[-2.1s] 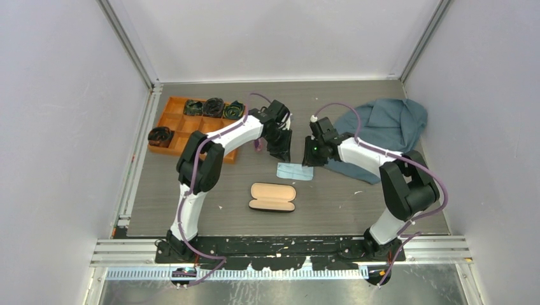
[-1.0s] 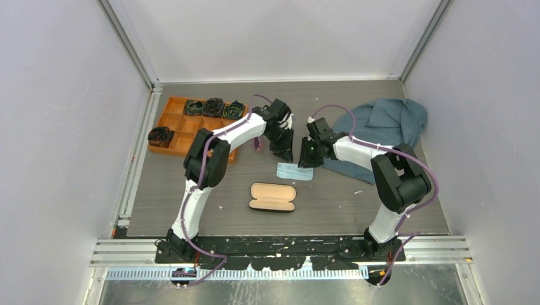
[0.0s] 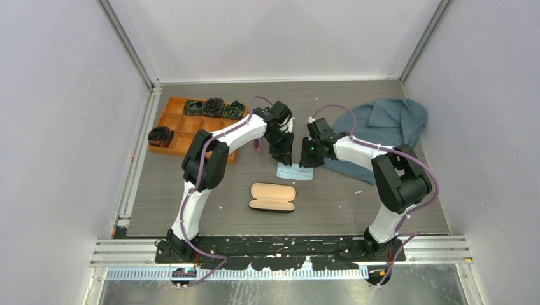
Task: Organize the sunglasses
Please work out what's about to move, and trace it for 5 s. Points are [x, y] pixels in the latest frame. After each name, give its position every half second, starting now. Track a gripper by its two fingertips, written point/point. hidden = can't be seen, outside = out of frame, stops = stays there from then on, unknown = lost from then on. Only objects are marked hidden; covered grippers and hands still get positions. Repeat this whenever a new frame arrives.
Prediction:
robot's left gripper: [288, 165]/[291, 165] [289, 164]/[292, 164] [289, 163]/[291, 163] [289, 164]/[291, 164] [288, 164]/[291, 164] [288, 164]/[291, 164] [288, 164]/[291, 164] [288, 164]/[291, 164] [287, 162]/[292, 162] [278, 162]/[288, 162] [278, 168]/[284, 168]
robot's right gripper: [300, 166]/[304, 166] [300, 166]/[304, 167] [299, 163]/[303, 164] [296, 167]/[300, 167] [295, 172]/[299, 172] [297, 172]/[301, 172] [290, 168]/[298, 168] [289, 175]/[297, 175] [291, 167]/[300, 167] [306, 166]/[311, 167] [308, 167]/[313, 168]

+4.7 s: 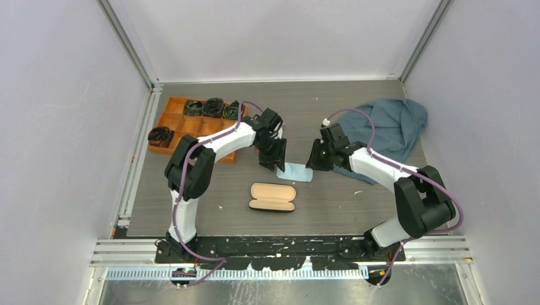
robot's left gripper: [275, 169]/[284, 169] [278, 168]/[283, 168] [283, 163]/[285, 163] [282, 160]/[284, 160] [277, 153]/[285, 153] [274, 165]/[282, 165] [278, 167]/[282, 167] stops

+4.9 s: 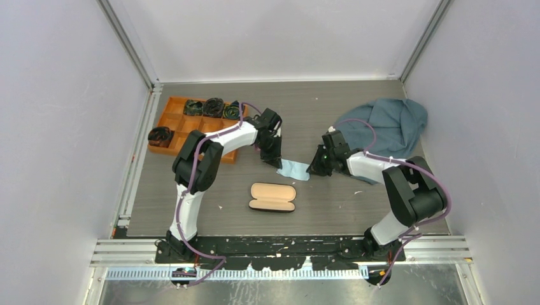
small light blue cleaning cloth: [294, 169] [294, 167] [294, 164] [288, 172] [281, 180] [274, 188] stops
robot's left gripper: [281, 167]/[282, 167] [281, 167]/[281, 167] [282, 161]/[282, 161] [276, 159]/[276, 159] [258, 186]/[259, 185] stops
robot's right gripper: [307, 171]/[308, 172] [309, 170]/[309, 170] [309, 166]/[309, 166] [300, 165]/[300, 165] [291, 181]/[291, 181] [290, 185]/[290, 185] [289, 184]/[289, 184] [290, 186]/[290, 186] [290, 187]/[290, 187] stops

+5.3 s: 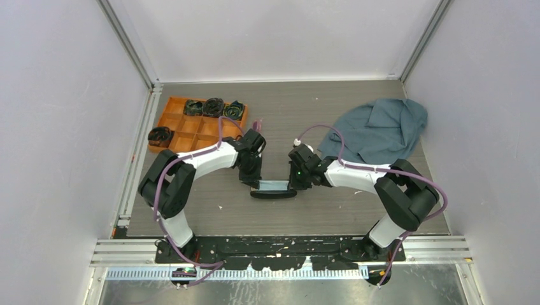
purple sunglasses: [257, 135] [257, 135] [257, 135] [257, 135] [257, 135] [257, 135] [257, 135] [256, 135] [256, 135] [255, 135] [261, 150]
robot's left gripper: [257, 187]/[258, 187] [255, 188]/[257, 188] [253, 185]/[256, 185] [251, 184]/[254, 184] [250, 174]/[254, 174] [253, 145]/[262, 144] [252, 133]/[264, 132] [250, 137]/[259, 137] [253, 137]/[260, 137] [253, 137]/[259, 138] [258, 139]/[264, 141]
robot's right gripper: [290, 187]/[290, 187] [289, 186]/[290, 186] [290, 184]/[294, 184] [290, 184]/[299, 184] [291, 178]/[304, 178] [293, 153]/[306, 156] [292, 156]/[305, 159] [290, 156]/[303, 159] [289, 156]/[302, 159] [290, 157]/[302, 160] [300, 152]/[312, 156]

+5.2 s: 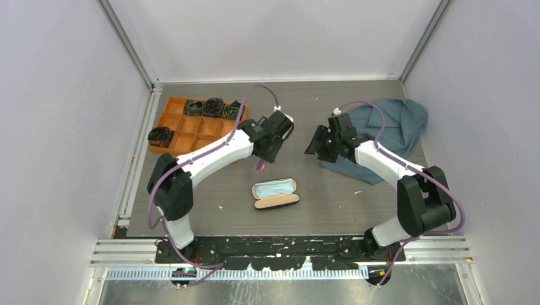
purple sunglasses: [265, 158] [267, 179] hidden hidden hidden hidden hidden [274, 190] stops
robot's left gripper: [262, 154]/[268, 157] [261, 174]/[266, 178] [270, 175]/[274, 180] [273, 182]/[276, 187] [272, 181]/[274, 189] [271, 179]/[274, 192] [272, 173]/[278, 192] [263, 161]/[277, 176] [244, 184]/[260, 185] [238, 188]/[252, 182] [228, 182]/[239, 173]
robot's right gripper: [306, 152]/[318, 157] [307, 153]/[318, 158] [321, 149]/[331, 157] [334, 144]/[342, 153] [334, 145]/[342, 154] [333, 146]/[341, 156] [333, 146]/[341, 155] [314, 152]/[324, 159] [285, 183]/[295, 177] [282, 188]/[286, 176] [274, 190]/[276, 178]

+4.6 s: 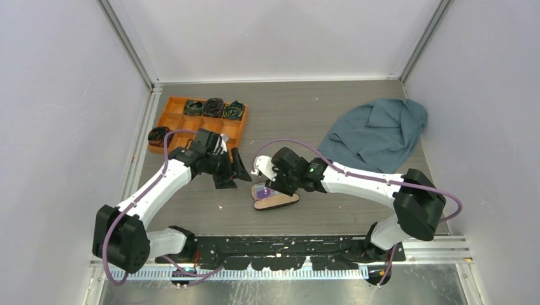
robot's left gripper: [237, 186]/[250, 179] [227, 181]/[239, 173] [227, 184]/[238, 175] [227, 184]/[238, 175] stops
robot's right gripper: [281, 188]/[285, 177] [273, 192]/[275, 180] [273, 195]/[274, 184] [271, 192]/[271, 184] [270, 191]/[270, 185] [271, 188]/[272, 183] [274, 184]/[275, 179] [277, 183]/[278, 179] [283, 179]/[284, 176] stops

